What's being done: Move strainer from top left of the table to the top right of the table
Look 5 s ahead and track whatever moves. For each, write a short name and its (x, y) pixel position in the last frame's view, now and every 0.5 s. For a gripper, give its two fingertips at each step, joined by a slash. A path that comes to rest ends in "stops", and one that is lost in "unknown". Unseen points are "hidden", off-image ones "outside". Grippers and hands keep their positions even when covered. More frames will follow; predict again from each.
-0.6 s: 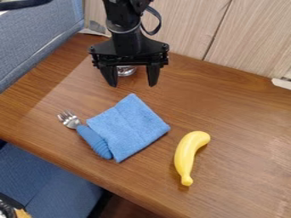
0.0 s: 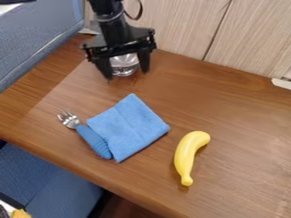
metal strainer: (122, 56) (122, 56) (122, 56) (122, 56) (122, 56) (123, 55) (125, 54) (133, 49) (164, 38) (199, 54) (212, 76)
black robot gripper: (110, 79)/(145, 73) (104, 75)/(136, 66) (99, 71)/(126, 59) (93, 67)/(116, 53) (98, 71)/(116, 59) (104, 68)/(113, 62) (108, 66)/(112, 61) (114, 61)/(119, 56) (142, 51)/(148, 46) (173, 67)/(179, 62) (185, 86)/(192, 83)

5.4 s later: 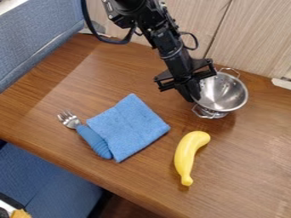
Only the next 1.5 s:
black robot gripper: (191, 102)/(198, 100) (186, 104)/(203, 99) (178, 95)/(203, 88) (166, 71)/(198, 63)

